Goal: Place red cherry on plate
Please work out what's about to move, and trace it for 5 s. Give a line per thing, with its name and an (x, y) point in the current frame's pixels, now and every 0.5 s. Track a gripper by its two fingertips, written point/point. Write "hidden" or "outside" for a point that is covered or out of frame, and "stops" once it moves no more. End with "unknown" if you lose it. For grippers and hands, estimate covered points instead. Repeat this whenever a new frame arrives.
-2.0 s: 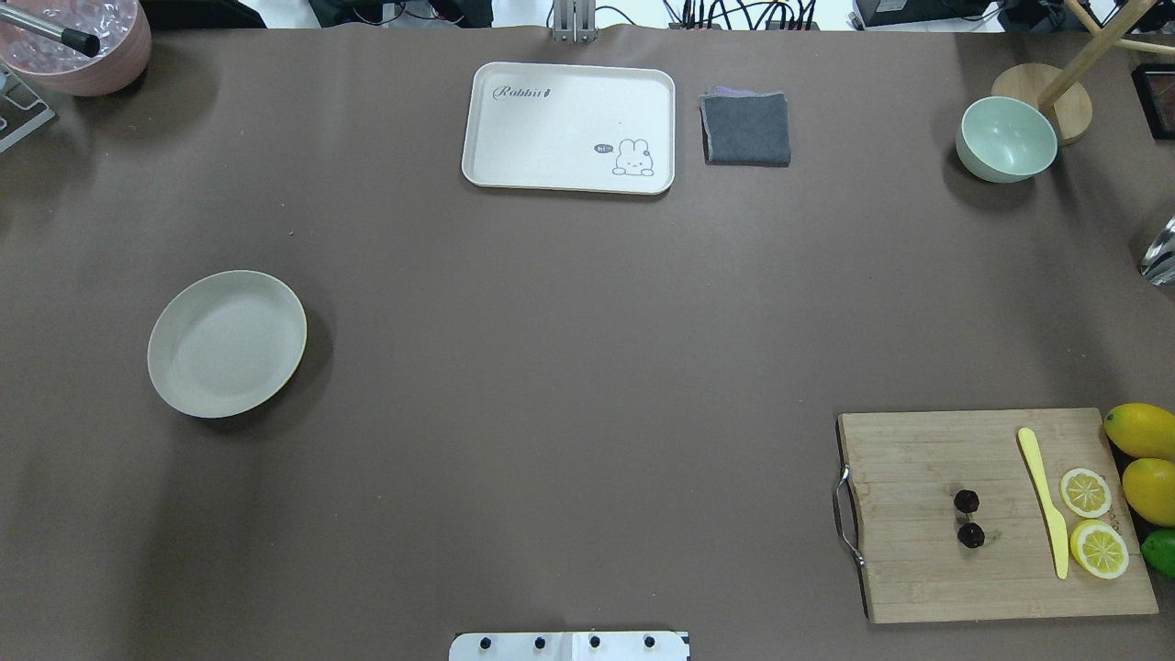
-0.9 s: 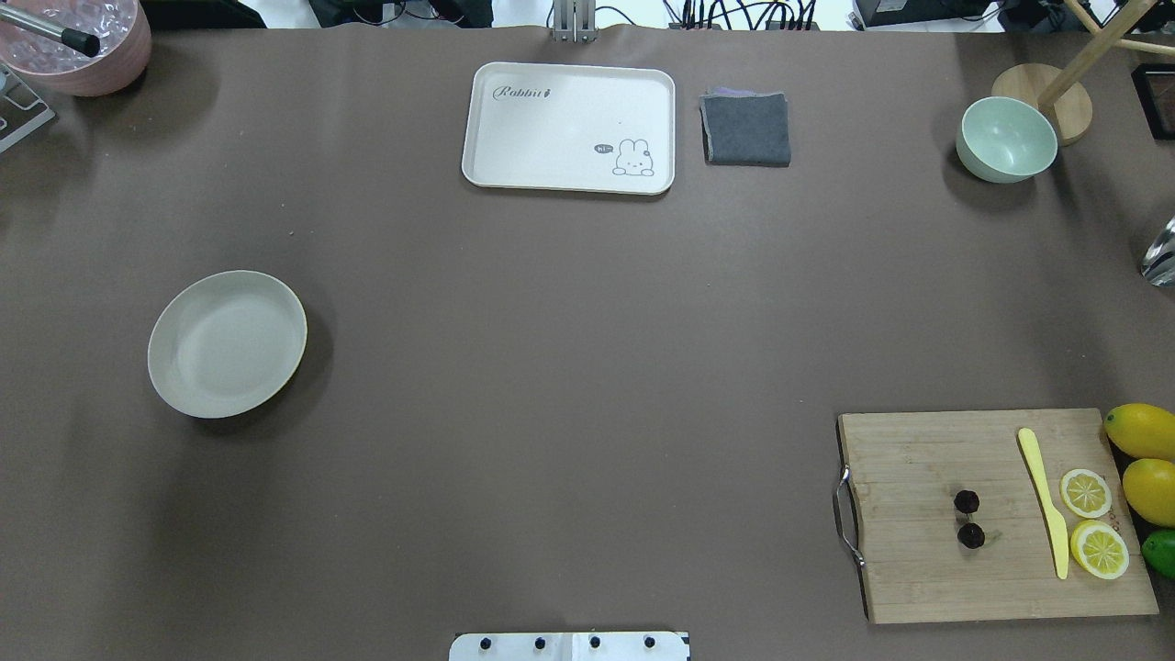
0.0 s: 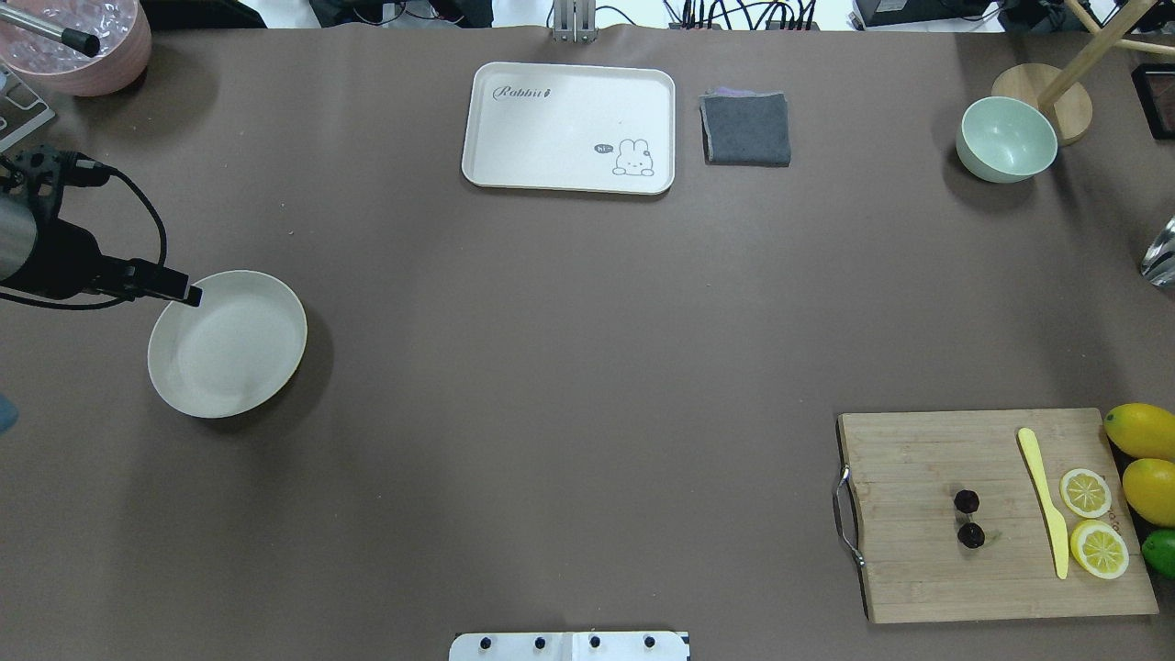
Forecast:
round cream plate: (228, 343) (228, 343) (228, 343) (228, 343) (230, 346) (243, 342) (261, 313) (317, 300) (446, 316) (572, 335) (600, 398)
robot's left gripper: (135, 292)/(195, 298) (121, 318)/(173, 326) (112, 335)/(159, 341) (135, 340)/(180, 343) (168, 345)/(195, 348) (177, 357)/(182, 358) (179, 338)/(182, 338) (227, 259)/(230, 258) (341, 228)/(345, 227) (492, 341)/(496, 340) (537, 426)/(541, 426)

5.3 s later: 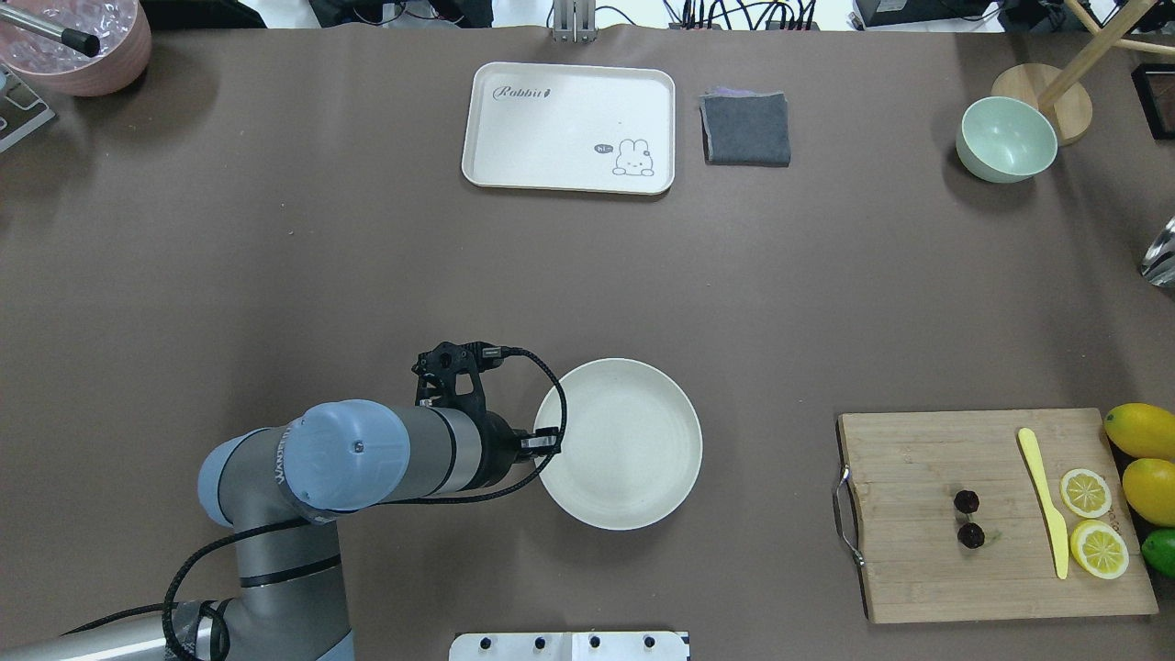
robot's left gripper: (541, 444)/(545, 443) (532, 448)/(535, 447) (520, 442)/(535, 441) (397, 382)/(456, 373) (215, 302)/(275, 296) outside/(47, 281) outside outside outside stops
robot's right gripper: outside outside outside outside outside outside outside outside (1158, 353)/outside (1047, 412)/(1139, 419) (954, 434)/(1033, 441)

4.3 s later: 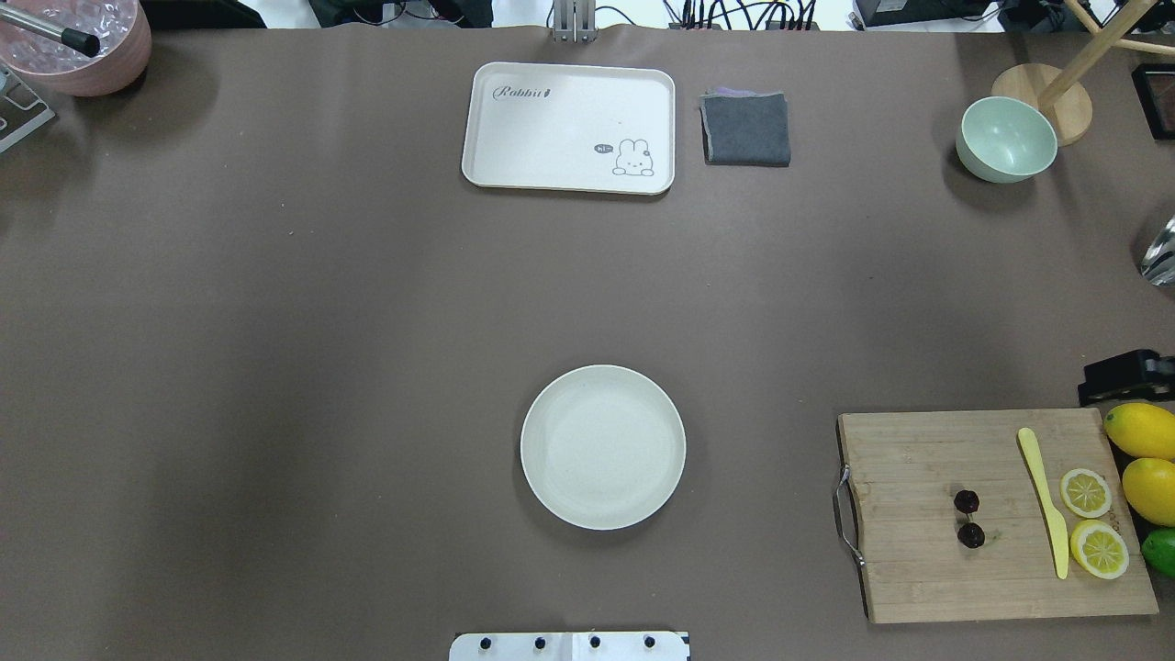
pair of dark red cherries: (969, 520) (969, 520) (969, 520) (969, 520) (969, 520) (969, 520) (964, 520) (959, 517) (958, 506) (972, 459) (876, 378)
robot's right gripper: (1086, 395)/outside (977, 431)/(1059, 438) (928, 446)/(1005, 453) (917, 480)/(991, 487) (925, 500)/(996, 507) (926, 506)/(993, 513) (938, 509)/(970, 512) (945, 510)/(958, 511) (947, 500)/(959, 502) (960, 447)/(973, 449) (869, 356)/(884, 359)

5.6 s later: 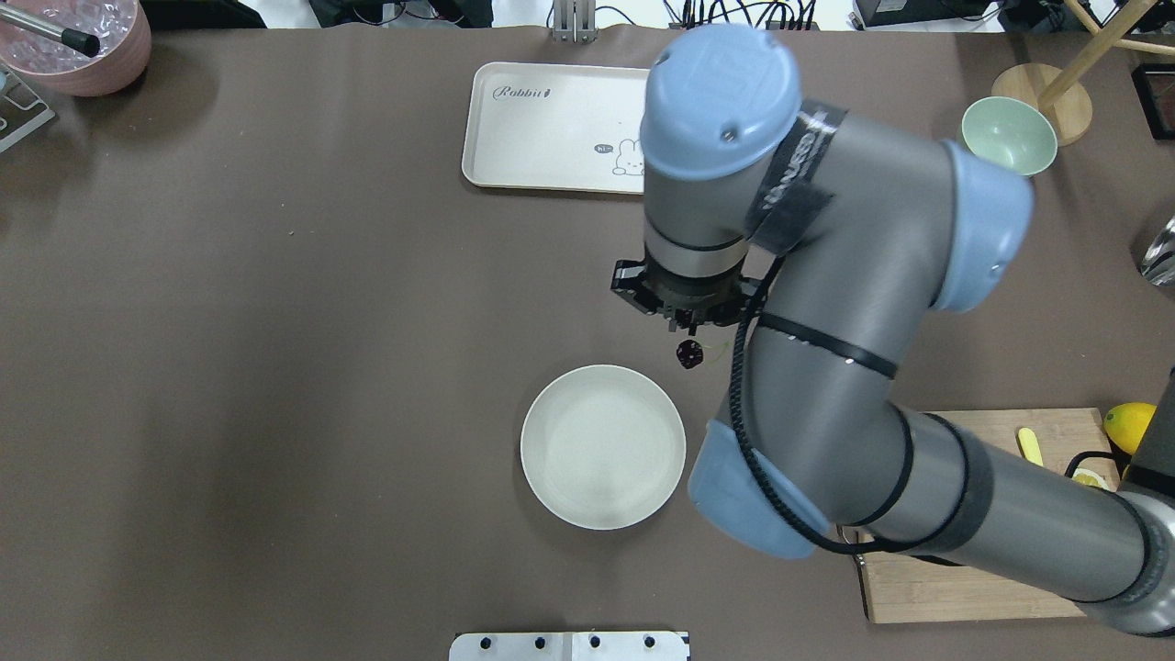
pair of dark red cherries: (687, 338) (616, 376) (592, 393) (589, 400) hidden hidden (613, 466) stops
robot's right gripper: (680, 324)/(694, 326) (605, 368)/(617, 369) (582, 384)/(593, 385) (580, 395)/(591, 395) (598, 442)/(609, 442) (600, 458)/(613, 458) (577, 427)/(646, 426) (697, 335)/(777, 328) (908, 250)/(989, 235) outside outside

